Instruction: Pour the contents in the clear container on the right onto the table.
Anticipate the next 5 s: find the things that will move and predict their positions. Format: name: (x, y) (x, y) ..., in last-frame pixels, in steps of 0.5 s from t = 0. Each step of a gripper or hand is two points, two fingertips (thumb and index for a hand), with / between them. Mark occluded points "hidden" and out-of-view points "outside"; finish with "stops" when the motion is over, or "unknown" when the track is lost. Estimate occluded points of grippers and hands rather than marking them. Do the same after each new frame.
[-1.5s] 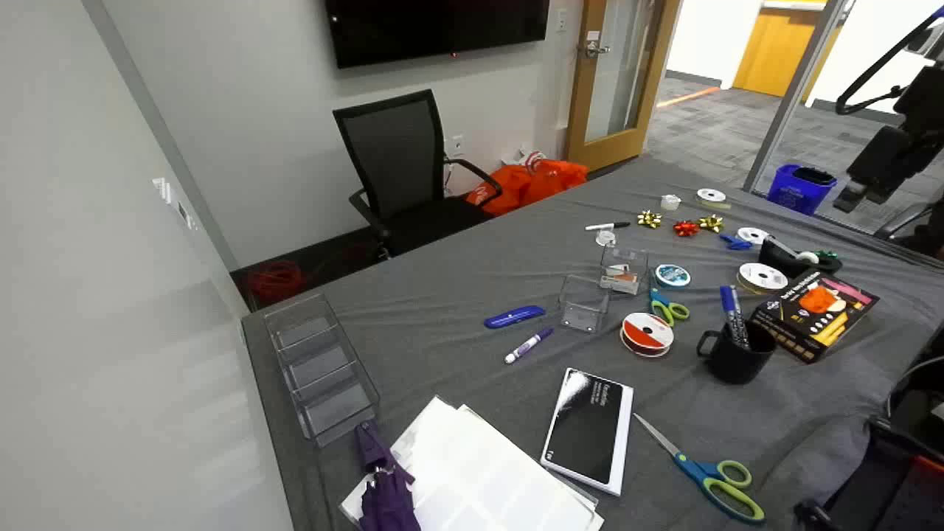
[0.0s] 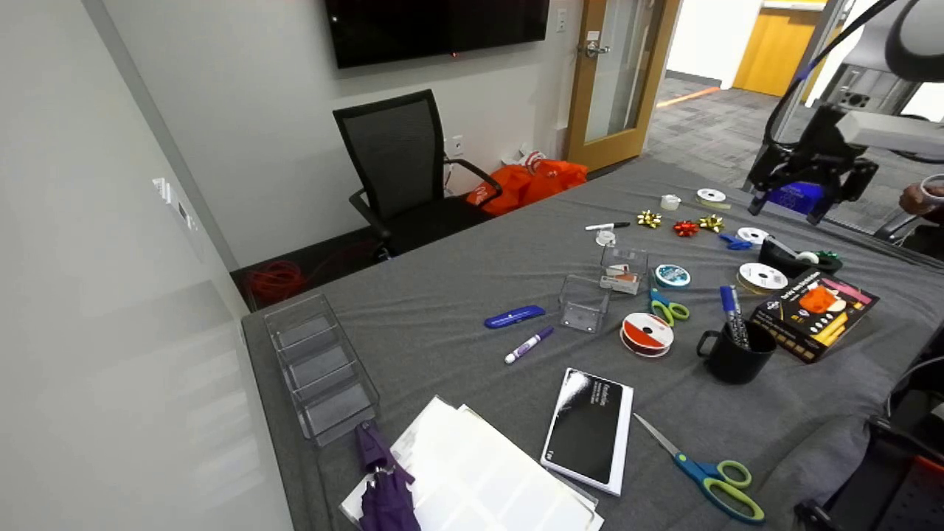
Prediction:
clear plastic container with small boxes: (622, 270) (622, 270) (622, 270) (622, 270) (622, 270) (622, 270) (622, 270) (621, 269) (622, 265) (628, 261) (645, 256)
human hand: (925, 193)/(915, 205) (888, 208)/(877, 219) (865, 218)/(853, 225) outside outside outside outside outside outside outside outside
gripper: (809, 218)/(756, 211) (742, 229)/(696, 208) (704, 234)/(665, 214) (681, 241)/(642, 226) (680, 243)/(641, 230) (676, 257)/(637, 243) (660, 282)/(626, 269) (645, 289)/(630, 283) (635, 281)/(633, 280) (645, 277)/(643, 276) (666, 268)/(664, 268)

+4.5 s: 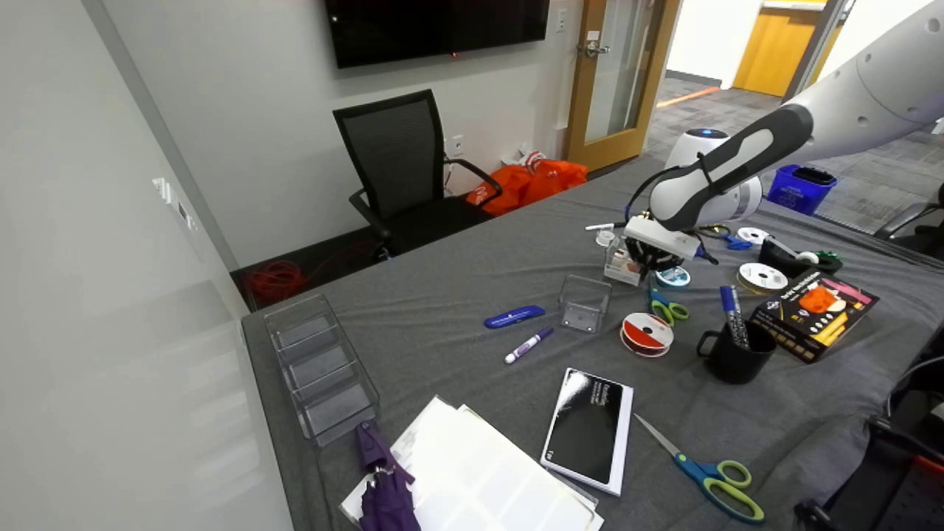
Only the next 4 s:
clear plastic container with small boxes: (627, 261) (644, 256) (674, 261) (697, 274) (713, 277) (719, 274) (724, 280) (730, 289) (732, 291)
gripper: (642, 277)/(640, 276) (666, 269)/(664, 268) (700, 265)/(697, 265) (716, 271)/(714, 272) (737, 277)/(736, 278) (730, 269)/(729, 270) (736, 280)/(734, 281) (739, 293)/(738, 294) (744, 288)/(743, 289)

